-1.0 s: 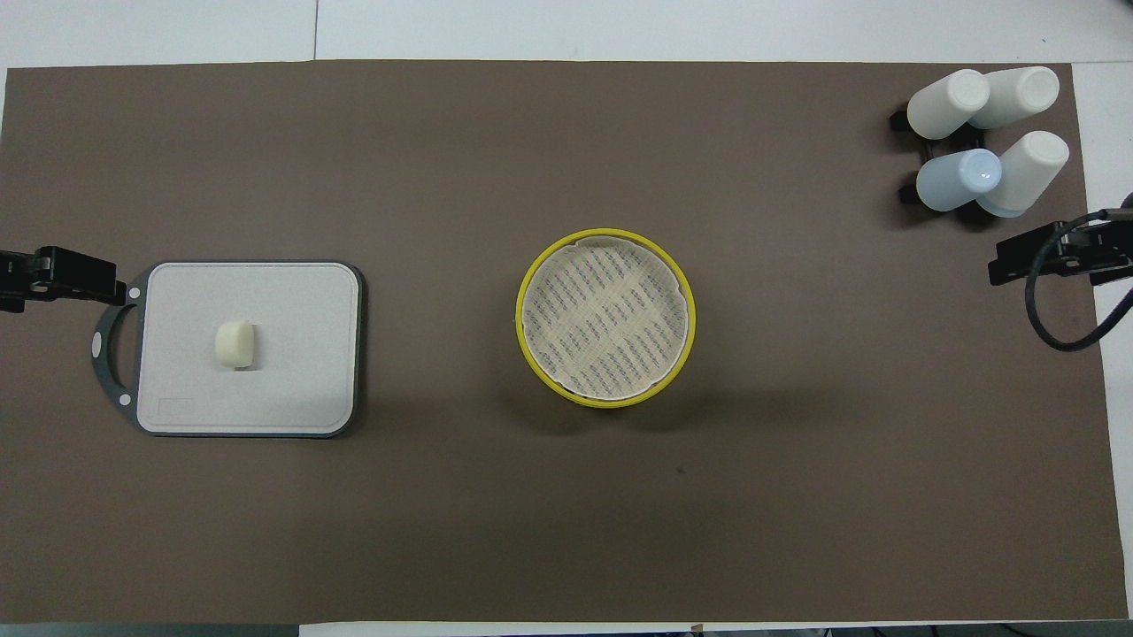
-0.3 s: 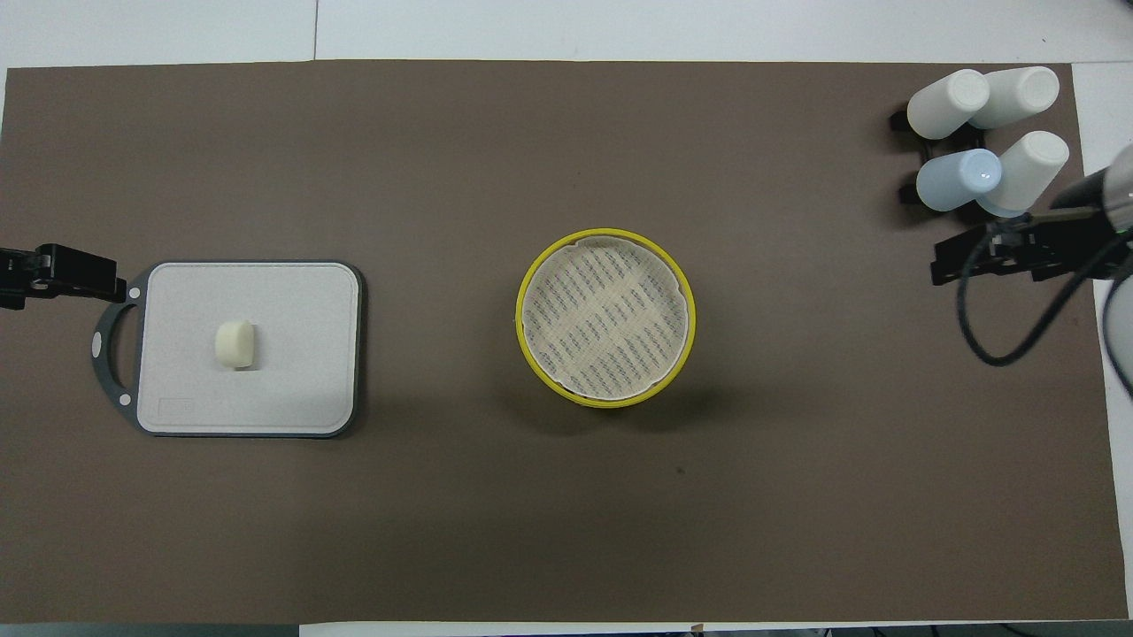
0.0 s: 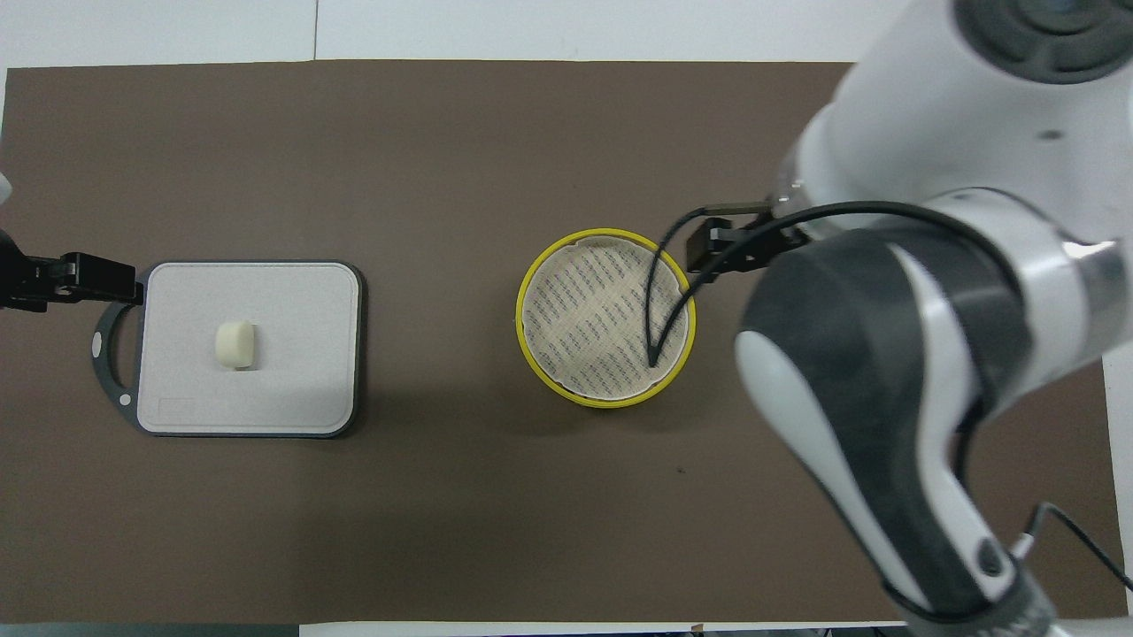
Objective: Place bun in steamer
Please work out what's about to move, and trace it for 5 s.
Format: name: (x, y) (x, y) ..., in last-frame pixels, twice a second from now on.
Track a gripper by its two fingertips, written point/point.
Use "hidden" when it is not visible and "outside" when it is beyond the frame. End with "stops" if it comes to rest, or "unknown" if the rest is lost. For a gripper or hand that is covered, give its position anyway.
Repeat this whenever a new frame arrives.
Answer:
small white bun: (235, 343) (235, 343) (235, 343) (235, 343) (306, 323) (398, 297) (460, 280) hidden hidden (586, 322) hidden
yellow-rimmed woven steamer lid: (605, 317) (605, 317) (605, 317) (605, 317) (707, 292) (841, 259) (939, 239) (956, 242) (949, 240) (827, 268) (652, 307)
robot's left gripper: (132, 293)/(41, 300) (221, 335)/(150, 341) (263, 342)/(201, 340) (257, 341)/(208, 339) (237, 334)/(218, 333) (281, 274)/(258, 279) (532, 282)/(509, 291) (597, 318)/(573, 323) (609, 310)/(548, 323) (426, 256)/(353, 288) (164, 262)/(78, 283)
robot's right gripper: (805, 271)/(711, 272) (568, 298)/(492, 301) (550, 329)/(485, 335) (532, 341)/(517, 343) (538, 334)/(530, 335) (678, 281)/(670, 282) (851, 267)/(843, 269) (853, 281)/(845, 283) (852, 281)/(844, 283) (779, 260)/(771, 261) (542, 337)/(535, 338)

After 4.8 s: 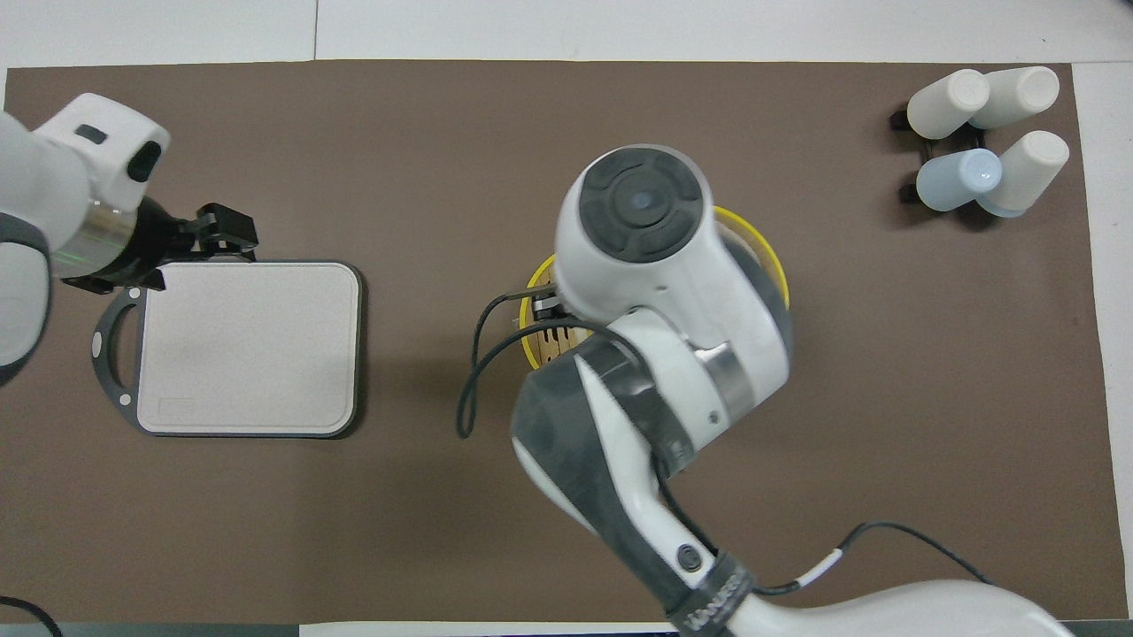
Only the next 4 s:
yellow-rimmed woven steamer lid: (683, 303) (610, 313) stops
robot's left gripper: (245, 251)/(163, 278) (144, 276)/(55, 291) (125, 309)/(32, 322) (134, 320)/(42, 329) (138, 293)/(47, 302) (122, 295)/(28, 305) stops
robot's right gripper: (596, 313)/(588, 314) (526, 324)/(520, 325) (514, 333)/(508, 334) (518, 331)/(512, 332) (526, 329)/(520, 331) (544, 322)/(511, 328) (679, 269)/(602, 269) (948, 283)/(854, 279) (984, 303)/(890, 300)

